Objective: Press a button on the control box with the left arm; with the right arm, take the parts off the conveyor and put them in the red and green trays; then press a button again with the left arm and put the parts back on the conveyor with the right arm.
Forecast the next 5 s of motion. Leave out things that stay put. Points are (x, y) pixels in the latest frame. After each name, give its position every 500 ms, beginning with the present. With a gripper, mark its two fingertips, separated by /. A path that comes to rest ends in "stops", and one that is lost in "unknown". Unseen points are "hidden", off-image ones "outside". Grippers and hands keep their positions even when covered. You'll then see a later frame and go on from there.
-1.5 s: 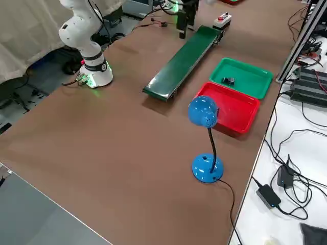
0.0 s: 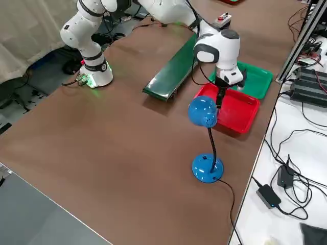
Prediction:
black push-button part with red cap: (213, 110) hidden hidden hidden hidden (201, 91) (190, 84) (179, 77) (173, 76) (171, 78) (170, 77)
robot's right gripper: (219, 106)/(222, 95) (215, 110)/(218, 99) (212, 113)/(215, 103) (213, 113)/(215, 106) (211, 110)/(212, 107) (200, 90)/(201, 86) (187, 77)/(188, 73) (178, 75)/(180, 70) (173, 82)/(174, 78) stops

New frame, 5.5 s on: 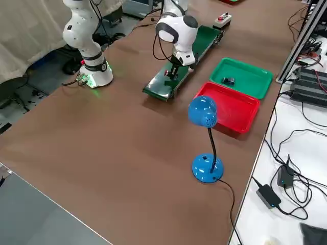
robot's right gripper: (172, 79)/(173, 75) (171, 81)/(172, 77) (169, 81)/(172, 73) (185, 63)/(189, 52) (210, 63)/(213, 51) (226, 73)/(231, 62) (230, 74)/(235, 64) (233, 77)/(235, 67) (230, 82)/(232, 73) (228, 83)/(230, 75) (228, 83)/(230, 75)

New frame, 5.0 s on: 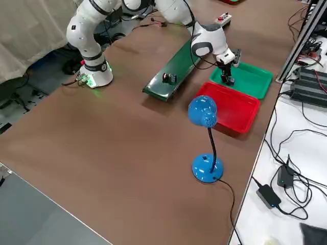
black push-button part with green cap: (228, 81) (228, 80) (227, 79) (223, 70) (216, 60) (208, 53) (199, 46) (195, 40) (197, 36) stops
robot's right gripper: (228, 83)/(230, 75) (228, 82)/(229, 77) (228, 82)/(229, 78) (220, 76)/(222, 72) (214, 63)/(216, 58) (202, 54)/(204, 50) (195, 47)/(198, 43) (191, 42)/(194, 38) (195, 37)/(198, 33) (199, 39)/(202, 35) (200, 39)/(203, 35)

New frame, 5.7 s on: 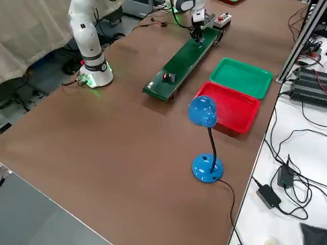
robot's right gripper: (197, 42)/(200, 39) (197, 42)/(201, 39) (198, 42)/(201, 39) (198, 42)/(202, 38) (196, 43)/(203, 37) (200, 45)/(208, 37) (210, 46)/(217, 37) (218, 45)/(225, 34) (217, 39)/(227, 26) (212, 37)/(223, 24) (203, 41)/(213, 30)

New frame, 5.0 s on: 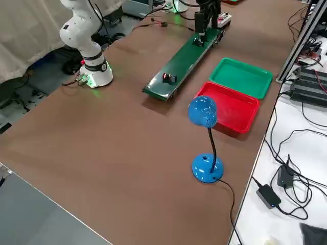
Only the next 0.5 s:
robot's right gripper: (203, 41)/(213, 30) (197, 42)/(207, 32)

